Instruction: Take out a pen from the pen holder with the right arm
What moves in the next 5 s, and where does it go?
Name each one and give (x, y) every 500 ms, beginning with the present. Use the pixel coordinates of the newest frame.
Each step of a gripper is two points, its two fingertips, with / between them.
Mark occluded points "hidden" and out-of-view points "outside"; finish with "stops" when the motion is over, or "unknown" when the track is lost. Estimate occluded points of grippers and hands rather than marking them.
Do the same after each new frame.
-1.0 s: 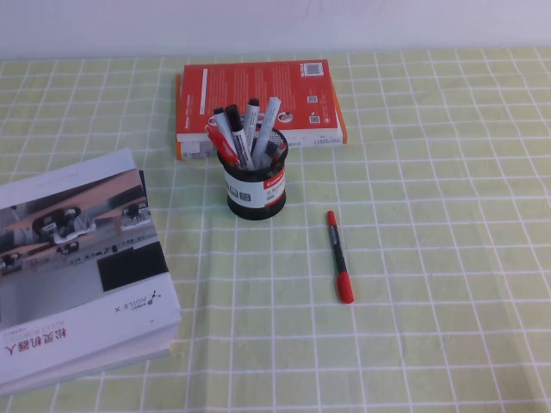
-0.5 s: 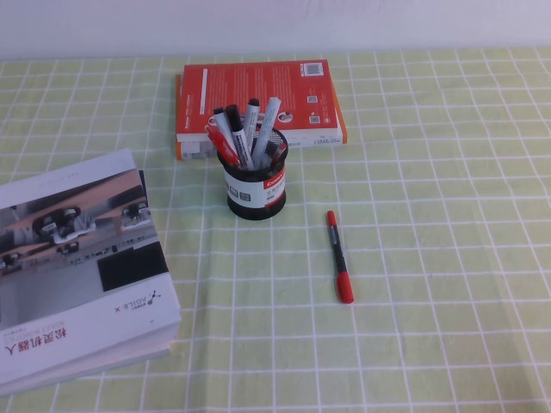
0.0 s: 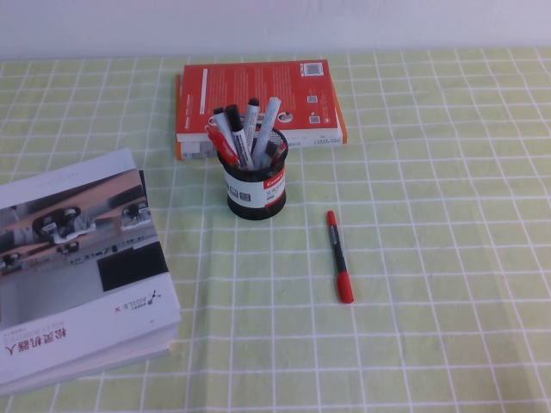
dark red pencil: (266, 173) (266, 173) (266, 173) (266, 173) (266, 173) (266, 173) (266, 173) (266, 173) (267, 172) (273, 164) (279, 160)
black robot gripper: outside outside outside outside (385, 197)/(387, 184) (313, 168)/(338, 153) (273, 143)/(311, 123) (267, 135)/(302, 119) (266, 130)/(296, 119) (277, 123)/(293, 117) (283, 113)/(294, 109)

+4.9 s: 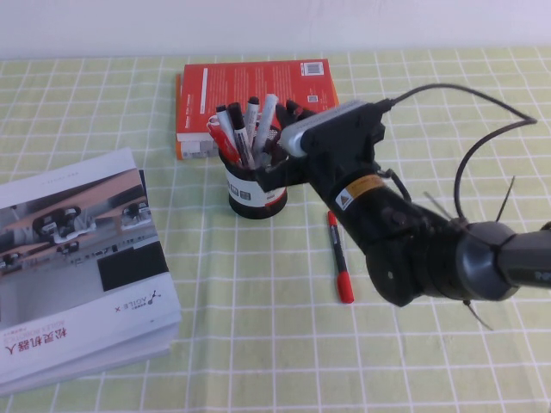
dark red pencil: (274, 152) (302, 192) (331, 232) (340, 239) (323, 265) (326, 264) (301, 272) stops
black robot gripper: (278, 106)/(289, 102) (303, 144)/(314, 140) (328, 182)/(338, 178) (321, 185)/(336, 179) (305, 213)/(319, 206) (304, 217)/(318, 212) (300, 216)/(322, 212) (328, 184)/(346, 179) (449, 294)/(464, 288) (510, 366)/(525, 358) outside

